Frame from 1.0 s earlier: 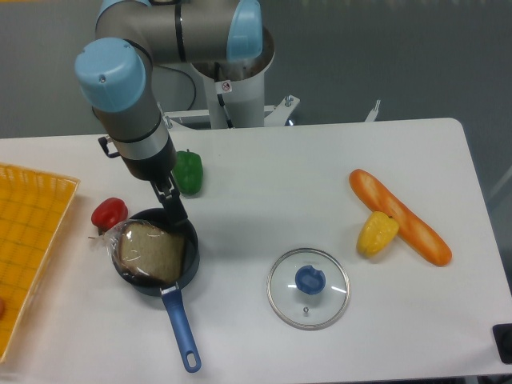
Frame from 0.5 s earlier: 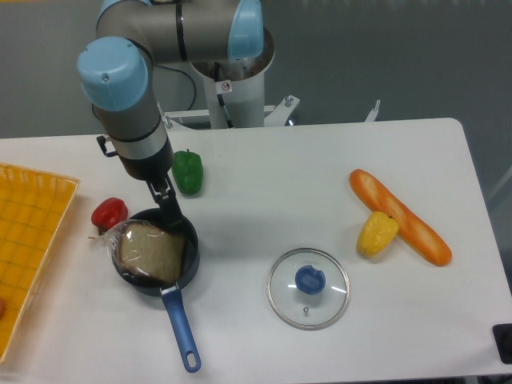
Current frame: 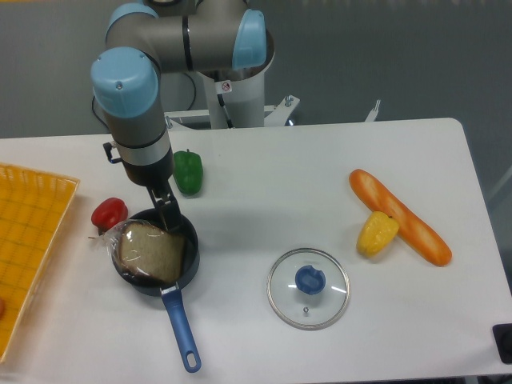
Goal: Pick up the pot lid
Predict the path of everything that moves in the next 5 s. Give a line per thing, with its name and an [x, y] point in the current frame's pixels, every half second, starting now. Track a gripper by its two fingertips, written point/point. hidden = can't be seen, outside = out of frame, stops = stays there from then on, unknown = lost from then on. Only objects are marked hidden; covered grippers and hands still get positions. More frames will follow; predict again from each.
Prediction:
gripper: [172, 227]/[155, 191] [163, 229]/[143, 193] [168, 240]/[145, 204] [227, 251]/[197, 219] [271, 268]/[237, 238] [302, 268]/[266, 240] [321, 279]/[282, 255] [330, 290]/[291, 268] stops

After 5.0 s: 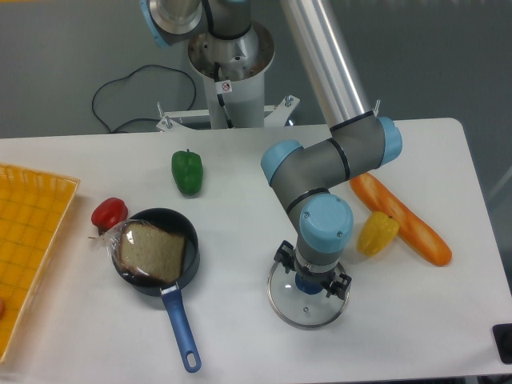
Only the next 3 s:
glass pot lid with blue knob: [308, 288] [308, 288] [308, 288] [290, 277] [252, 265] [211, 252] [180, 244]
gripper: [328, 293]/[290, 271] [324, 291]/[294, 274] [320, 289]/[299, 277] [304, 276]/[283, 263] [262, 263]/[243, 247] [220, 250]/[205, 231] [174, 244]/[162, 224]

